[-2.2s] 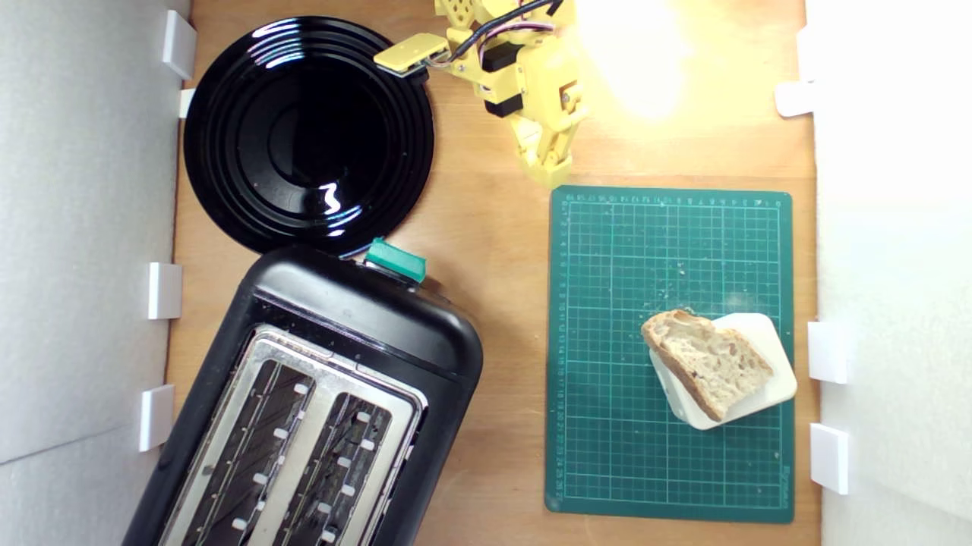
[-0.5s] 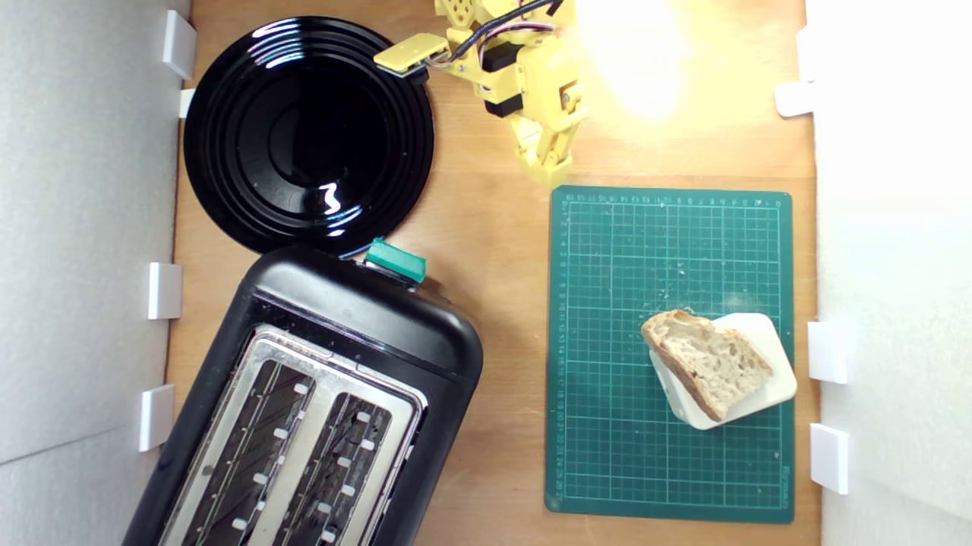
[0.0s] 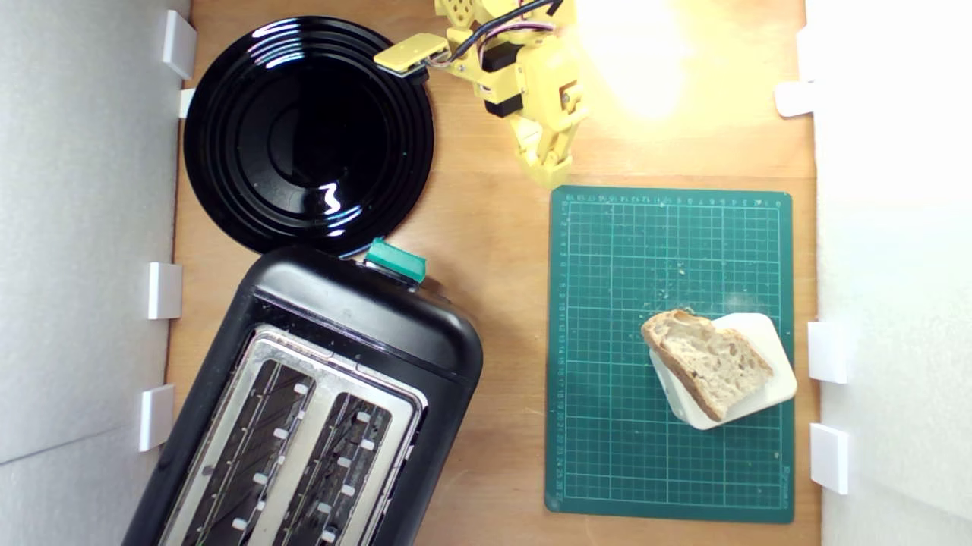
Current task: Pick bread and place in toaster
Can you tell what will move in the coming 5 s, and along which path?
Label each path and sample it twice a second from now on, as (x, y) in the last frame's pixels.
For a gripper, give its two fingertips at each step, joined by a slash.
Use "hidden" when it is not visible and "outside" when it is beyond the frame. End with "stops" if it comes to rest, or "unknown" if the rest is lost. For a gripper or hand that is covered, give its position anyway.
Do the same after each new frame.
robot's right gripper: (547, 187)/(544, 185) (547, 187)/(545, 185) (547, 187)/(545, 185) (542, 181)/(540, 179) (547, 213)/(544, 211) (565, 233)/(563, 232) (584, 239)/(577, 236) (640, 247)/(619, 242) (664, 261)/(620, 253) (670, 252)/(633, 252) (669, 281)/(634, 277)

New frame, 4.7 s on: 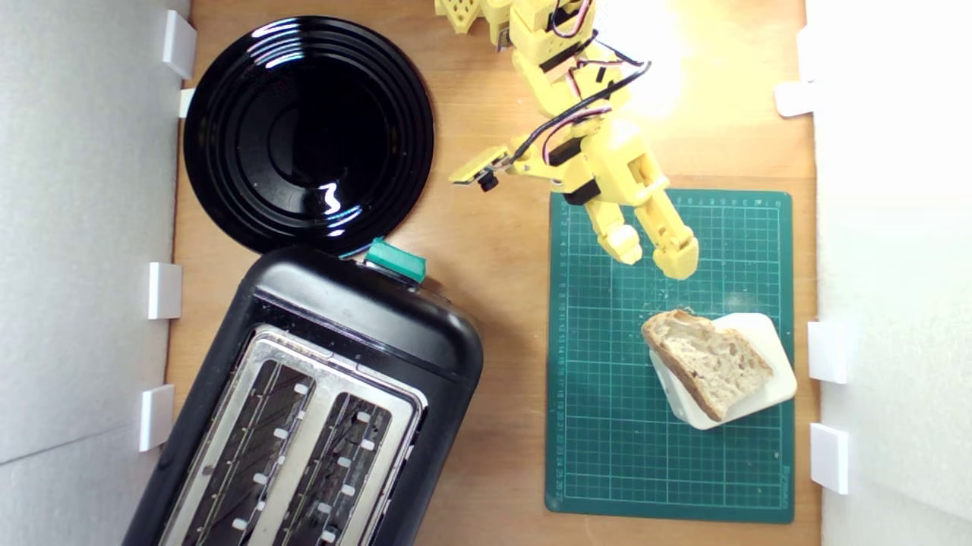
robot's right gripper: (674, 262)/(637, 260) (660, 294)/(627, 288) (665, 311)/(632, 304) (673, 326)/(640, 320) (678, 329)/(643, 324) (689, 331)/(651, 327) (694, 330)/(655, 328) (693, 331)/(652, 328) (693, 331)/(652, 329) (679, 325)/(655, 324) (671, 321)/(655, 321)

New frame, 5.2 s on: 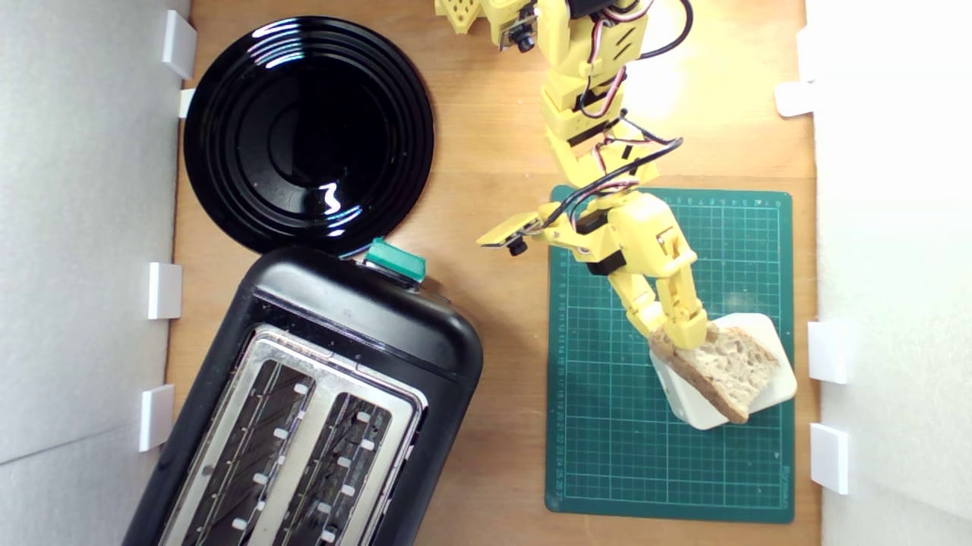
slice of bread: (717, 365) (726, 370) (734, 373) (741, 374) (741, 364) (711, 355) (629, 359) (517, 359) (443, 347) (373, 333) (304, 319)
robot's right gripper: (670, 321)/(656, 321) (679, 328)/(664, 327) (699, 348)/(683, 346) (708, 365)/(687, 359) (685, 354)/(660, 349) (666, 329)/(632, 322) (556, 317)/(521, 307) (486, 304)/(447, 288) (442, 288)/(399, 269) (362, 267)/(324, 241) (306, 282)/(269, 252)

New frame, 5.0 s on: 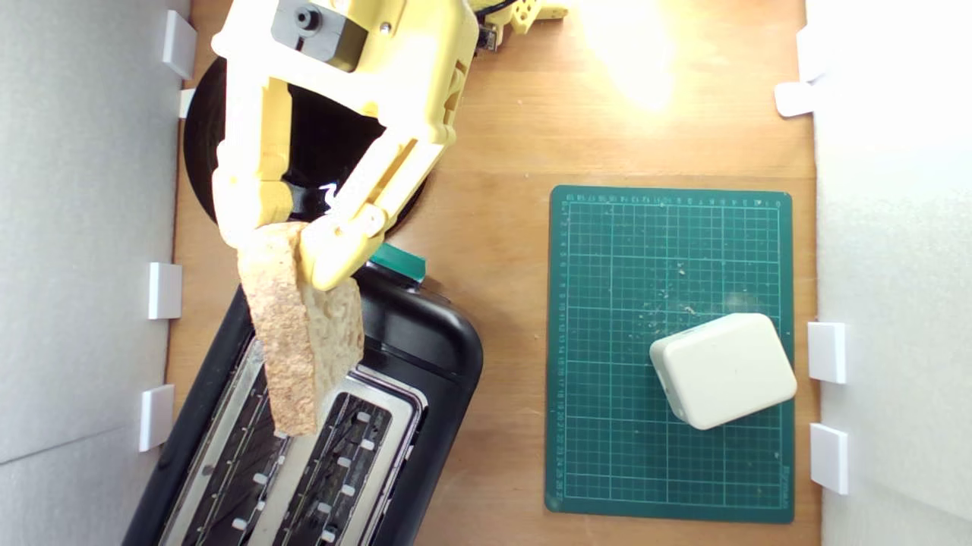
slice of bread: (299, 318) (237, 337) (211, 347) (216, 373) (227, 392) (239, 410) (254, 421) (251, 438) (262, 423) stops
robot's right gripper: (303, 284)/(266, 254) (239, 312)/(205, 278) (201, 324)/(168, 287) (221, 357)/(187, 321) (234, 375)/(201, 340) (245, 403)/(215, 370) (263, 428)/(235, 398) (266, 447)/(237, 419) (296, 483)/(227, 418) (278, 489)/(187, 411) (418, 363)/(265, 308)

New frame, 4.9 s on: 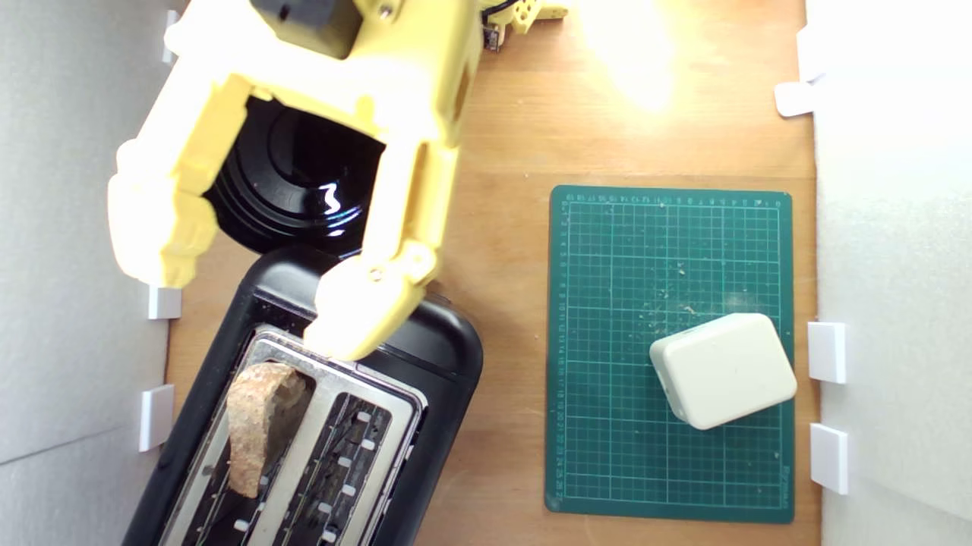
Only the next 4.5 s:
robot's right gripper: (325, 400)/(192, 323) (651, 191)/(486, 233) (556, 254)/(520, 244) (518, 228)/(506, 218) (515, 217)/(508, 209) (528, 216)/(520, 209) (523, 208)/(519, 204) (520, 189)/(518, 186) stops

